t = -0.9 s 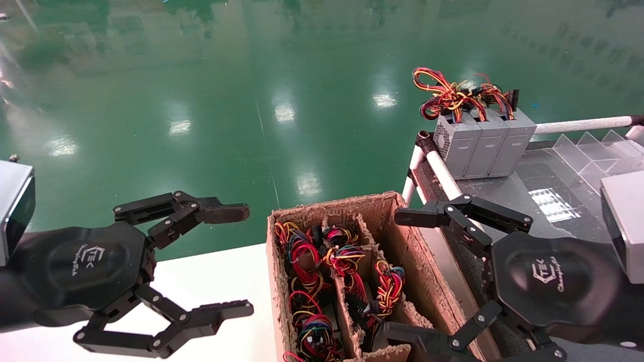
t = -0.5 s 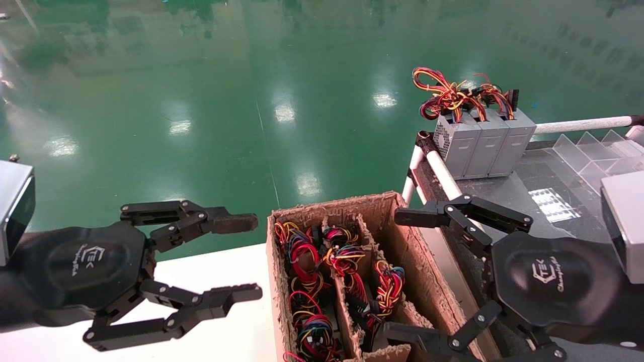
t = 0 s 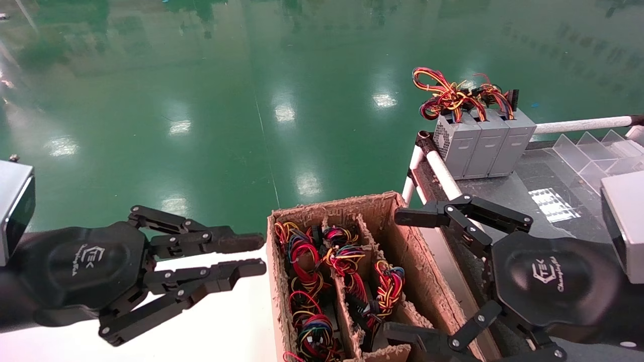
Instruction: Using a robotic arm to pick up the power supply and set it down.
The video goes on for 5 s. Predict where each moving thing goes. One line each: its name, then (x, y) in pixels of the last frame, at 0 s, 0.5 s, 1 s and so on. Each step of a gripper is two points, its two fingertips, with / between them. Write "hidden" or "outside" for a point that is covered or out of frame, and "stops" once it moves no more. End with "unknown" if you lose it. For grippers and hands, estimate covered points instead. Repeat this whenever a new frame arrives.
gray power supply with colored cables: hidden hidden hidden hidden hidden hidden hidden hidden hidden (337, 353) (367, 317)
robot's left gripper: (264, 272)/(263, 239) (265, 259)/(265, 250) (265, 263)/(265, 247) (261, 283)/(260, 230) (249, 306)/(251, 214) (243, 316)/(245, 208) stops
robot's right gripper: (388, 328)/(394, 237) (388, 328)/(394, 237) (388, 328)/(394, 237) (388, 328)/(394, 237) (372, 333)/(381, 259) outside/(337, 328) outside/(321, 355) outside outside (329, 350)/(330, 342) (388, 250)/(389, 243)

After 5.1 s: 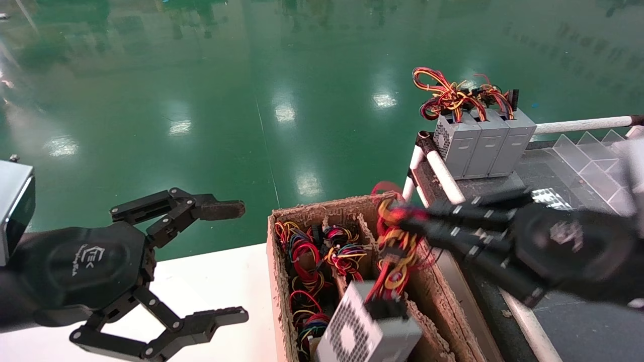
gray power supply with colored cables: (374, 308) (444, 189) (513, 167) (535, 187) (527, 196) (495, 178) (476, 160) (469, 152) (466, 156) (463, 161) (463, 162)
robot's right gripper: (402, 227)/(403, 220) (478, 113)/(481, 107) (550, 85)/(554, 81) (583, 102)/(587, 98) (551, 117)/(555, 114) (502, 103)/(505, 100) (476, 88)/(479, 85) (469, 81)/(472, 78) (469, 87)/(473, 83) (468, 86)/(481, 75) (453, 98)/(479, 73)

